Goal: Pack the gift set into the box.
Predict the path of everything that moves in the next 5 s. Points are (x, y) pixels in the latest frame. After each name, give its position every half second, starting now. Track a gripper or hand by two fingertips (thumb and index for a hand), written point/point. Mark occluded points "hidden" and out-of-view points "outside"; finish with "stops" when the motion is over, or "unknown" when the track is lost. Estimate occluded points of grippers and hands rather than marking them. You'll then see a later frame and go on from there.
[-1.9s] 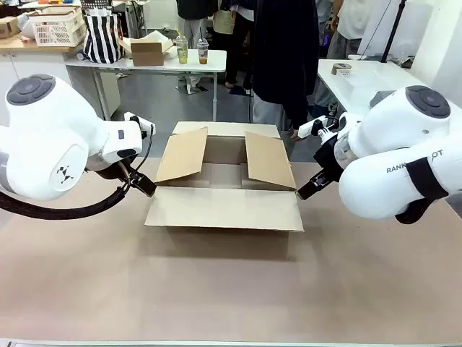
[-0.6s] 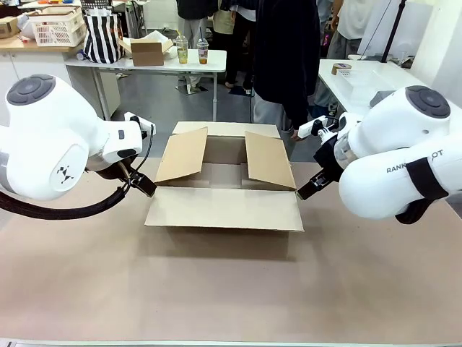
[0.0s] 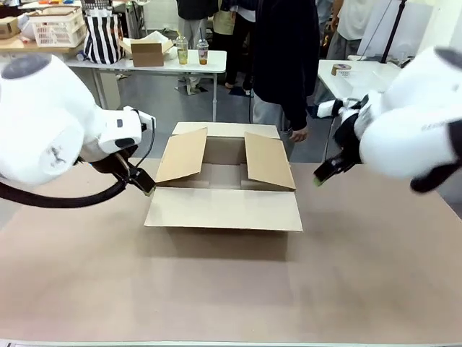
gray zippered pencil pouch: hidden hidden hidden (395, 102) (395, 102) (395, 102) (395, 102) (395, 102) (395, 102) (391, 102) (389, 93)
hand on the left: (290, 138)/(297, 141) (290, 139)/(297, 142) (288, 137)/(295, 140) (285, 136)/(292, 139) (335, 124)/(342, 127) (420, 104)/(426, 107) (412, 94)/(418, 97) (381, 86)/(386, 89) (359, 80)/(365, 83) (373, 97)/(380, 100) (390, 99)/(397, 102)
robot's left gripper: (149, 193)/(123, 177) (160, 146)/(131, 135) (169, 136)/(144, 134) (96, 60)/(109, 95) (86, 66)/(97, 104) (82, 63)/(96, 102) (149, 97)/(132, 122) (189, 145)/(157, 141) (197, 150)/(165, 142) (209, 160)/(177, 152) (213, 156)/(181, 144)
robot's right gripper: (343, 169)/(317, 181) (361, 142)/(335, 143) (354, 141)/(331, 132) (395, 106)/(403, 59) (399, 109)/(409, 61) stops

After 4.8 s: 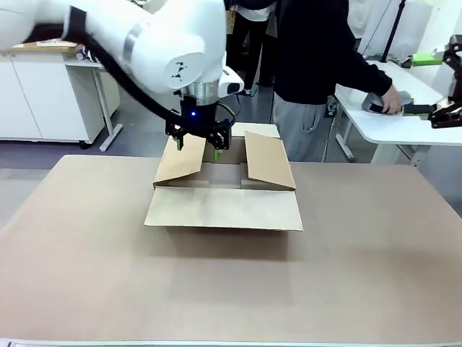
gray zippered pencil pouch: (388, 102) (390, 79) (390, 64) (376, 80) (374, 82) stops
yellow highlighter: (412, 101) (412, 101) (412, 101) (412, 101) (412, 101) (412, 101) (412, 101) (401, 106) (398, 70) (377, 78) (377, 92)
hand on the left: (385, 111)/(393, 114) (397, 80)/(402, 85) (402, 59)/(405, 66) (384, 73)/(384, 79) (387, 76)/(391, 80) (405, 77)/(410, 80) (412, 99)/(419, 102) (397, 107)/(404, 111) (388, 67)/(395, 73) (374, 70)/(379, 77) (374, 77)/(378, 82)
robot's left gripper: (215, 158)/(182, 148) (211, 163)/(182, 149) (206, 159)/(177, 146) (193, 145)/(164, 130) (180, 131)/(148, 118) (162, 131)/(128, 125) (146, 137)/(111, 140) (150, 141)/(120, 152) stops
robot's right gripper: (402, 110)/(412, 61) (402, 109)/(412, 61) (403, 109)/(412, 61) (403, 109)/(412, 61) (403, 109)/(412, 61) (403, 109)/(412, 61) (403, 109)/(412, 61) (403, 109)/(412, 61) (403, 109)/(412, 61) (394, 112)/(397, 67) (297, 125)/(271, 103)

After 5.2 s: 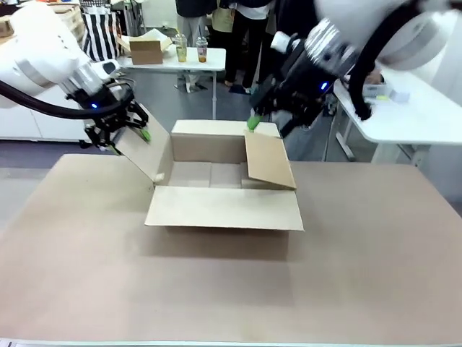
hand on the left: (375, 78)/(380, 82) outside outside outside outside outside outside outside (289, 129)/(284, 134) outside outside
robot's right gripper: (283, 137)/(252, 126) (278, 147)/(245, 147) (284, 162)/(248, 169) (264, 165)/(231, 174) (272, 160)/(243, 174) (290, 145)/(260, 159) (319, 145)/(286, 155) (333, 160)/(298, 159) (335, 172)/(305, 161) stops

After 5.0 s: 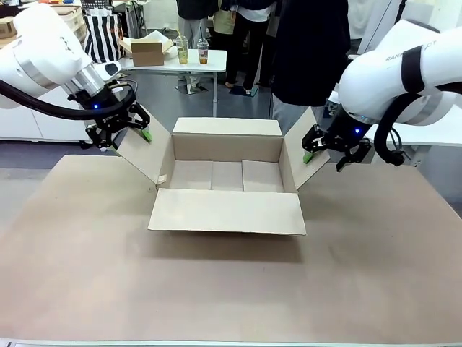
white plastic basket: hidden hidden (328, 84) (292, 86) (260, 89) (232, 93) (227, 154) (227, 174) stops
gray zippered pencil pouch: hidden hidden (336, 82) (296, 86) (263, 89) (232, 92) (228, 162) (230, 184) stops
yellow highlighter: hidden hidden hidden (261, 100) (229, 104) (188, 108) (180, 176) hidden hidden hidden hidden
hand on the left: outside outside (324, 85)/(317, 90) (270, 81)/(263, 89) (225, 80)/(218, 86) (186, 79)/(178, 83) (180, 142)/(167, 150) (191, 158)/(172, 173) (195, 160)/(173, 171) (227, 67)/(233, 79) outside
hand on the right: outside outside (338, 69)/(345, 72) (315, 73)/(321, 76) (297, 76)/(304, 81) (282, 78)/(289, 85) (276, 139)/(286, 145) (273, 163)/(281, 171) (271, 163)/(282, 172) (262, 98)/(268, 103) (281, 131)/(284, 135)

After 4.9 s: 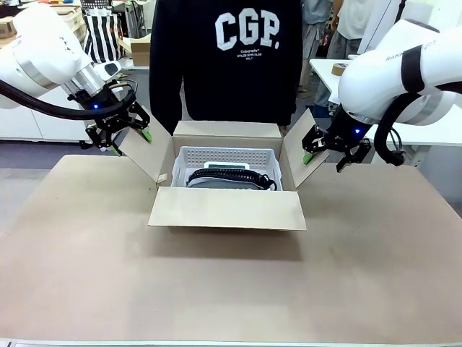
hand on the left: outside outside outside outside outside outside outside outside (172, 123)/(165, 135) (178, 132)/(170, 141) (183, 140)/(174, 146)
hand on the right: (281, 131)/(284, 135) outside outside outside outside (290, 154)/(293, 160) (289, 147)/(291, 154) (292, 139)/(293, 148) (295, 130)/(296, 142) (286, 137)/(290, 145) (276, 145)/(284, 150)
robot's left gripper: (150, 141)/(122, 154) (150, 141)/(122, 154) (150, 141)/(122, 154) (150, 140)/(122, 154) (135, 50)/(117, 84) (80, 51)/(88, 98) (81, 30)/(89, 80) (81, 34)/(88, 83) stops
robot's right gripper: (336, 171)/(305, 162) (336, 171)/(305, 162) (336, 171)/(305, 162) (336, 170)/(305, 161) (360, 115)/(340, 84) (402, 116)/(408, 67) (399, 104)/(402, 55) stops

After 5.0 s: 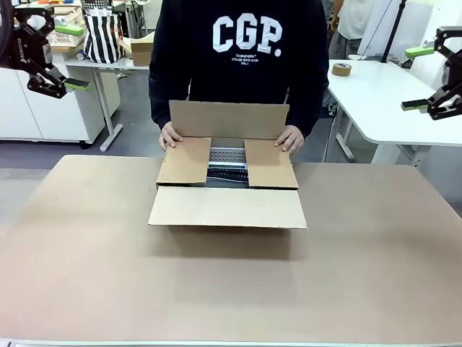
brown cardboard box: (227, 176) (227, 176) (227, 176) (227, 176) (227, 176) (227, 176) (224, 184) (230, 178) (228, 206) (229, 208) (228, 210)
hand on the left: (183, 140)/(174, 146) (186, 139)/(176, 144) (203, 170)/(193, 182) (215, 180)/(202, 190) (222, 151)/(216, 163) (220, 158)/(210, 178) (219, 163)/(195, 185) (217, 128)/(201, 138) (217, 142)/(204, 157) (218, 144)/(203, 158) (218, 146)/(202, 160)
hand on the right: (276, 145)/(284, 150) (268, 140)/(287, 142) (242, 137)/(258, 149) (233, 137)/(243, 154) (237, 139)/(244, 154) (237, 138)/(243, 152) (245, 150)/(258, 155) (238, 126)/(250, 140) (244, 158)/(259, 166) (244, 160)/(260, 168) (245, 162)/(260, 170)

